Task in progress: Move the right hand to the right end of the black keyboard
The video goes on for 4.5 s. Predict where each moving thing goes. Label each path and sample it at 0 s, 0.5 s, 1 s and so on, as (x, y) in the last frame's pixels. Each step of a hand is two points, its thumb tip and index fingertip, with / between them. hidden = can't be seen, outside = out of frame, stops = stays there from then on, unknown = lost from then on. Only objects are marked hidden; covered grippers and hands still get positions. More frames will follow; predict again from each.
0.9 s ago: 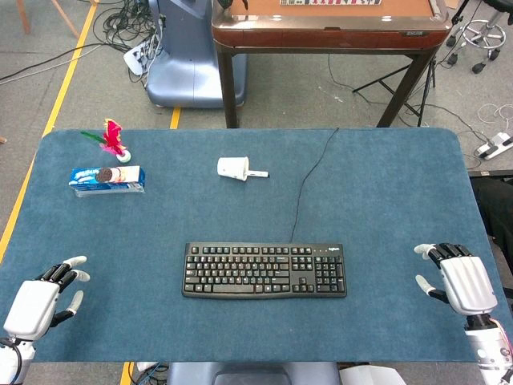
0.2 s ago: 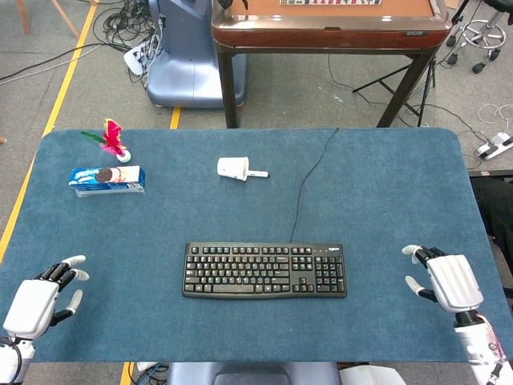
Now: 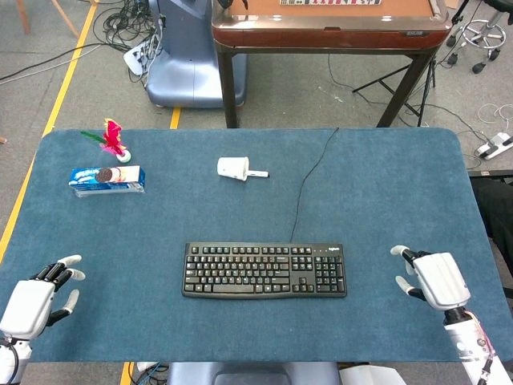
left hand: (77, 290)/(83, 278) (74, 291)/(80, 278) (72, 289)/(79, 277) (69, 287)/(75, 277) (67, 287)/(74, 277) (66, 287)/(72, 276) (65, 287)/(71, 276) (69, 288)/(75, 278) (75, 290)/(81, 279) (78, 290)/(84, 279)
right hand: (398, 278)/(392, 252) (370, 270)/(360, 260) (350, 277)/(340, 269) (342, 283)/(334, 279) (341, 284)/(333, 280) (340, 284)/(332, 280) (346, 278)/(337, 273) (382, 268)/(372, 261) (424, 264)/(415, 258) (434, 264)/(424, 259)

